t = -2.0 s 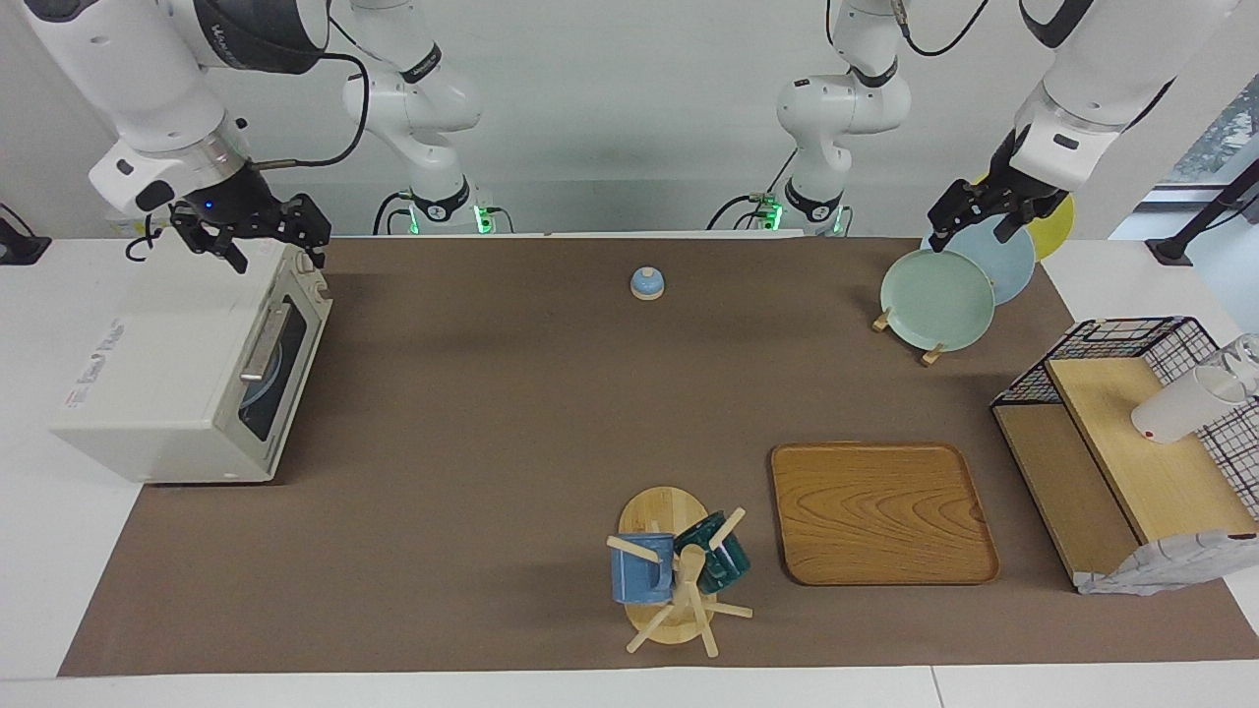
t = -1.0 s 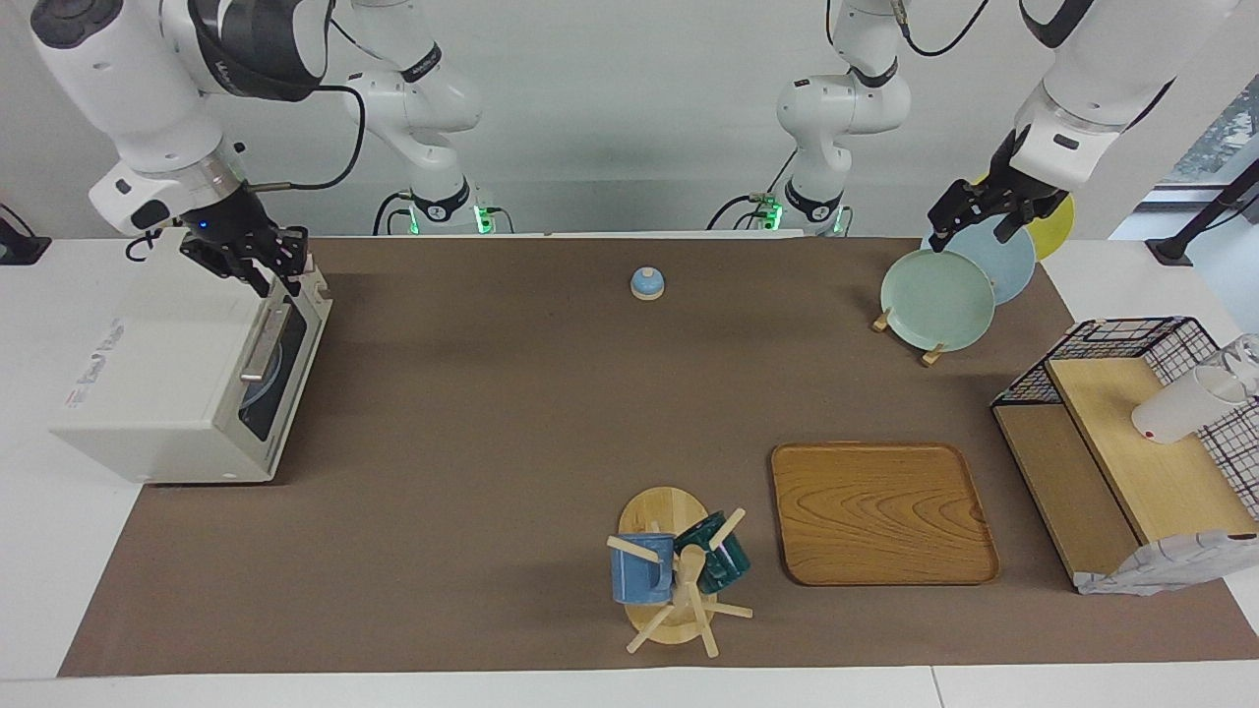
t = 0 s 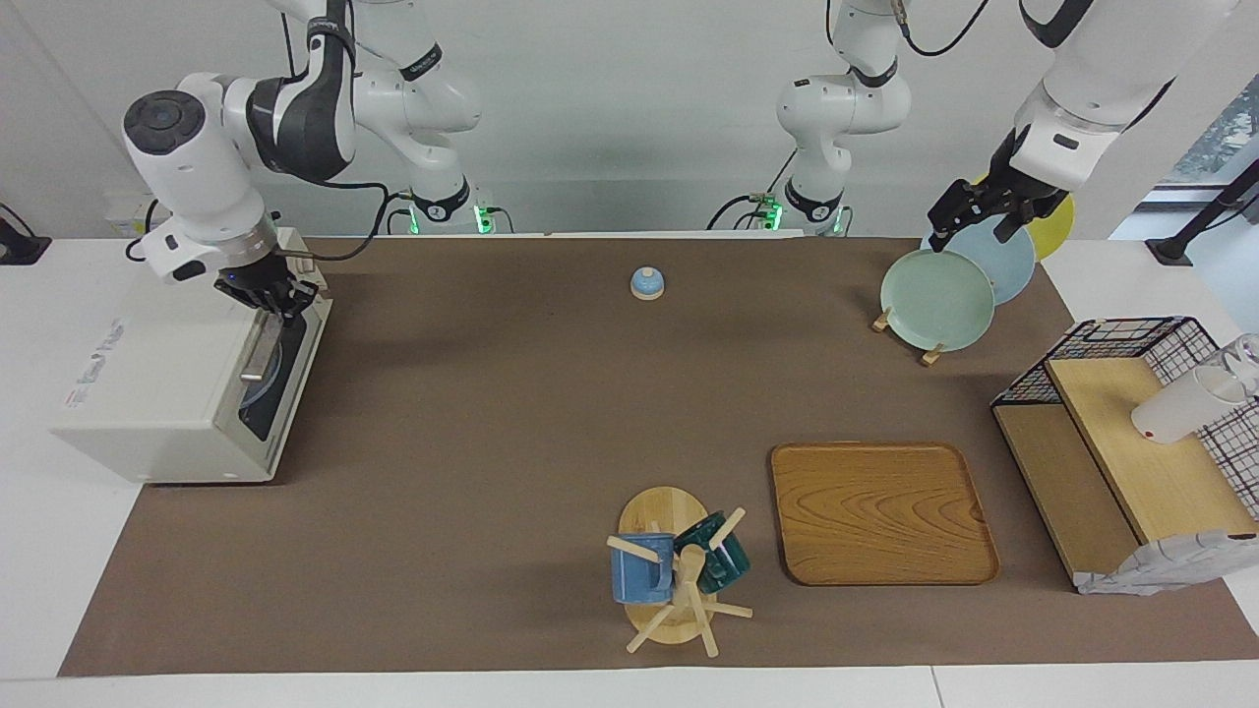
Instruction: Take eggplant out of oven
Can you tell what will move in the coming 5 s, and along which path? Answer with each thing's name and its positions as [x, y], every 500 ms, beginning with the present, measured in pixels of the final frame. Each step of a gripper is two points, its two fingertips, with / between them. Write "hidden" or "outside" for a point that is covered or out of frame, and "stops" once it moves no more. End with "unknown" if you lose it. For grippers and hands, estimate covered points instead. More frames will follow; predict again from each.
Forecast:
oven door: [277, 368] [277, 368] [279, 368] [311, 373] [335, 391] stops
light blue plate: [258, 368] [258, 368] [258, 368] [258, 368] [271, 371] [279, 374] [283, 374] [283, 374] [285, 375] [288, 377] [354, 365]
dark eggplant: hidden hidden hidden [250, 366] [266, 371] [278, 374] [281, 374] [281, 374] [283, 375] [286, 379] [341, 365]
robot's left gripper: [940, 245]/[1000, 236] [941, 246]/[1001, 237] [946, 253]/[1008, 247] [941, 301]/[1007, 300] [911, 368]/[974, 372] [909, 374]/[972, 382] [910, 376]/[972, 383] stops
robot's right gripper: [287, 322]/[288, 322] [276, 323]/[277, 323] [277, 324]/[278, 324] [356, 353]/[356, 353] [401, 398]/[401, 398] [404, 397]/[408, 397] [374, 364]/[396, 366] [326, 366]/[349, 369] [326, 373]/[349, 373] [338, 372]/[340, 372] [400, 356]/[401, 356]

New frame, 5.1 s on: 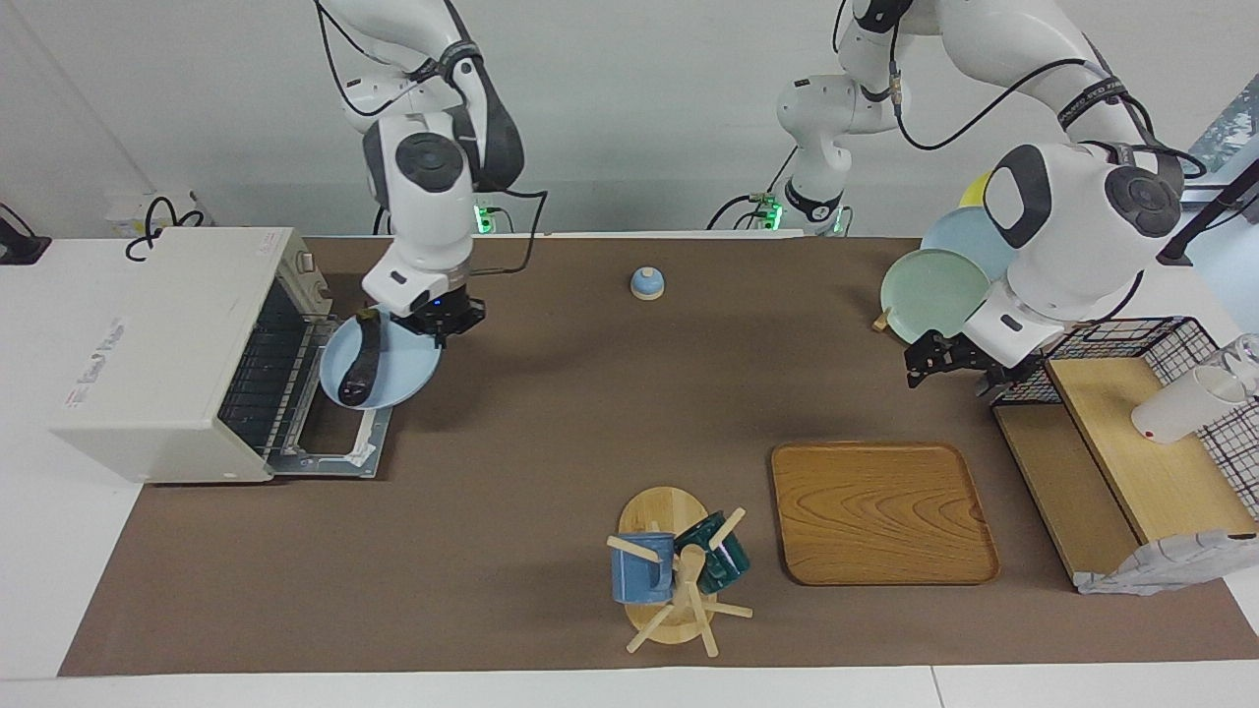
oven door: [342, 397] [342, 397] [342, 397] [342, 397] [342, 397] [342, 397] [342, 397] [342, 397] [342, 397] [334, 392] [302, 372]
light blue plate: [380, 360] [525, 334] [628, 352] [653, 375] stops
dark eggplant: [362, 360] [519, 334] [616, 352] [645, 374] [664, 379] [639, 376] [639, 376] [639, 376] [639, 376] [640, 376] [658, 382]
robot's left gripper: [917, 383]/[979, 390] [945, 384]/[1007, 388] [959, 383]/[1021, 386] [965, 384]/[1027, 386] [966, 385]/[1028, 387] [842, 381]/[904, 387] [698, 355]/[755, 368] [629, 356]/[680, 370] [619, 374]/[669, 388] [624, 379]/[669, 391] [647, 390]/[665, 394]
robot's right gripper: [439, 345]/[441, 345] [580, 317]/[582, 317] [689, 358]/[691, 358] [706, 371]/[708, 371] [668, 371]/[683, 372] [496, 387]/[496, 387] [423, 409]/[424, 409] [417, 409]/[417, 409] [400, 411]/[400, 411] [390, 406]/[391, 406] [329, 371]/[330, 371]

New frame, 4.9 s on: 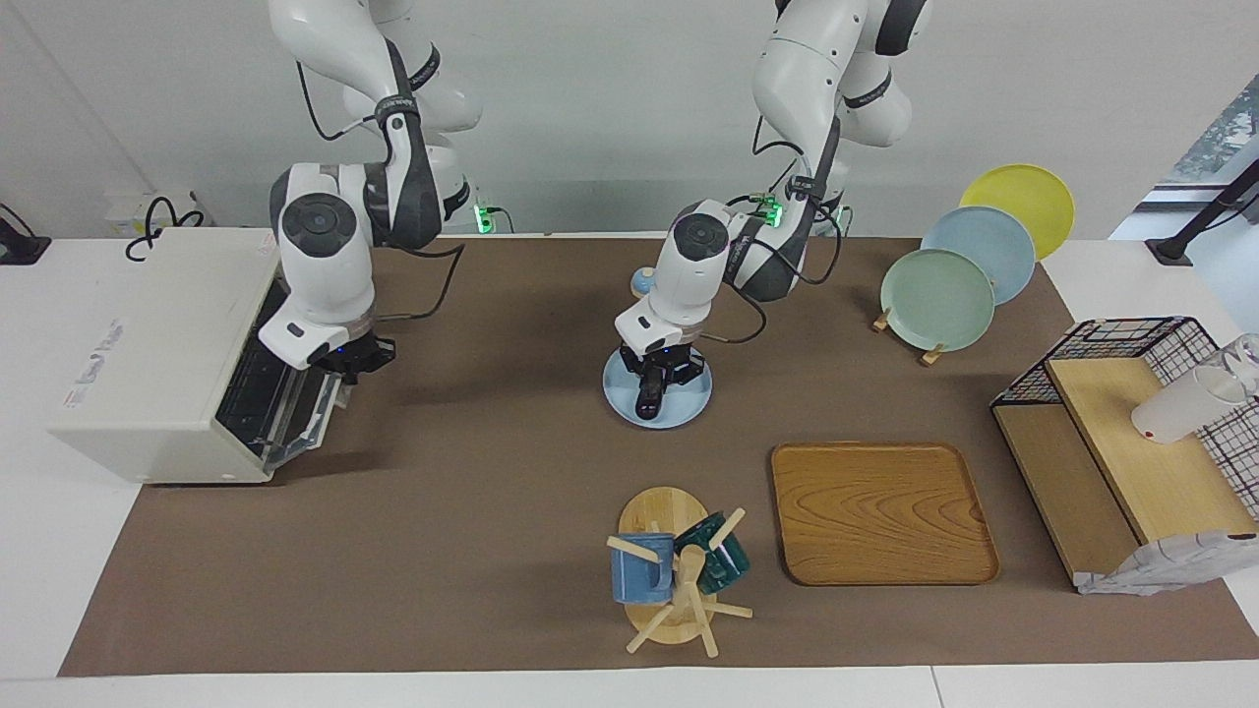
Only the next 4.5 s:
oven door: [311, 374] [279, 368] stops
dark eggplant: [651, 382] [684, 385] [789, 407] [860, 454] [883, 505] stops
robot's left gripper: [642, 389]/[660, 393] [674, 390]/[694, 393] [780, 416]/[802, 415] [871, 460]/[892, 458] [875, 514]/[895, 512] [867, 510]/[908, 507] [922, 432]/[981, 425] [941, 305]/[1002, 300] [918, 289]/[977, 284] [922, 269]/[983, 263]
robot's right gripper: [349, 379]/[349, 379] [269, 355]/[270, 354] [260, 307]/[263, 306] [239, 289]/[297, 287] [257, 280]/[330, 276] [250, 271]/[322, 269] [245, 265]/[316, 271] [235, 264]/[305, 271] stops

